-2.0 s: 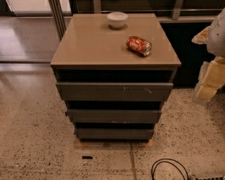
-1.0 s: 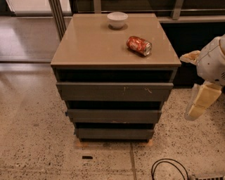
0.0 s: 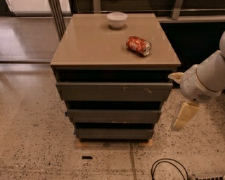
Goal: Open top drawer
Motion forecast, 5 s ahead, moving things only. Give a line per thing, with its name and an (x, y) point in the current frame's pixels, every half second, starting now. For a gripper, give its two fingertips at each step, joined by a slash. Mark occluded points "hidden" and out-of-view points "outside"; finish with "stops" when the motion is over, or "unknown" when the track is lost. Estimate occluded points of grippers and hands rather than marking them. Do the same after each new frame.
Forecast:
robot gripper: (168, 76)/(174, 130) (167, 77)/(170, 128) (161, 75)/(162, 125) (155, 73)/(154, 121) (149, 76)/(148, 122) (144, 82)/(143, 124) (136, 84)/(138, 123) (142, 81)/(144, 120) (144, 81)/(147, 121) (143, 81)/(146, 122) (138, 81)/(142, 121)

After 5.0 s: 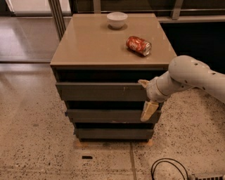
grey top drawer: (115, 77) (115, 77) (115, 77) (115, 77) (115, 77) (115, 77) (115, 77) (115, 81) (115, 84) (115, 85) (114, 87)
robot gripper: (138, 81)/(142, 121) (134, 82)/(139, 119) (133, 80)/(137, 116) (132, 76)/(136, 112) (133, 73)/(136, 110) (132, 76)/(136, 112) (132, 80)/(136, 116) (131, 86)/(138, 123) (131, 89)/(139, 126) (130, 90)/(139, 128) (129, 93)/(141, 133)

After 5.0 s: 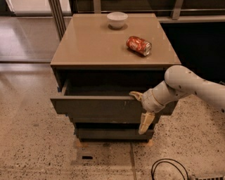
grey top drawer: (114, 87) (114, 89) (114, 93) (114, 96) (114, 98) (114, 100) (114, 100) (114, 104) stops
robot gripper: (129, 93)/(141, 133) (128, 97)/(141, 139) (128, 102)/(143, 145) (129, 105)/(145, 149) (129, 108)/(146, 152) (130, 110)/(148, 155) (130, 110)/(148, 155) (130, 115)/(150, 163) (130, 116)/(151, 165) (129, 116)/(150, 163) (129, 116)/(150, 161)

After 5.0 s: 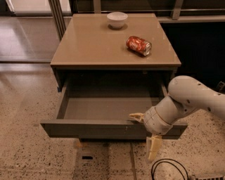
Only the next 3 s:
grey top drawer: (114, 105) (114, 105) (114, 106) (114, 107) (114, 109) (114, 112) (114, 116)
robot gripper: (129, 116)/(150, 161) (128, 117)/(149, 165) (127, 119)/(149, 167) (126, 120)/(149, 168) (124, 126)/(152, 171) (122, 136)/(155, 176) (119, 145)/(159, 179)

